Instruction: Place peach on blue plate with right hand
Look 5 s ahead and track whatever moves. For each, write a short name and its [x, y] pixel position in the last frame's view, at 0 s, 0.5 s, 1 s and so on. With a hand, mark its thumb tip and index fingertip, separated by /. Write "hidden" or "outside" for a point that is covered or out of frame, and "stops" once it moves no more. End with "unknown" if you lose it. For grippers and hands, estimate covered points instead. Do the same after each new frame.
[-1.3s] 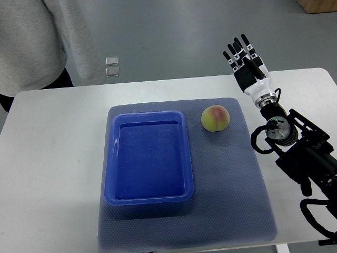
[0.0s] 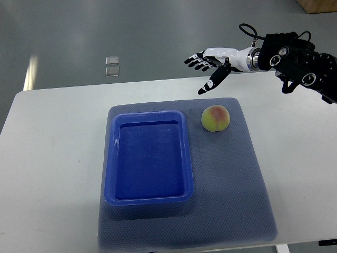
yellow-red peach: [215, 118] [215, 118] [215, 118] [214, 120] [217, 82] [190, 65] [155, 99] [152, 131] [158, 143] [156, 144] [155, 144]
black and white robot hand: [200, 93]/[185, 62] [208, 112]/[193, 85] [215, 128]/[199, 105] [212, 130]/[199, 113] [216, 94]/[200, 77] [190, 78]/[171, 60] [154, 111]/[136, 95] [150, 142]/[136, 127] [155, 152]/[140, 136] [145, 140]/[126, 115] [159, 100]/[138, 70]

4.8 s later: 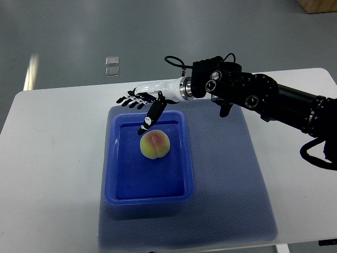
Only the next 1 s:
black and white robot hand: [139, 133]/[117, 102] [188, 50]/[169, 21] [264, 51]/[250, 26]

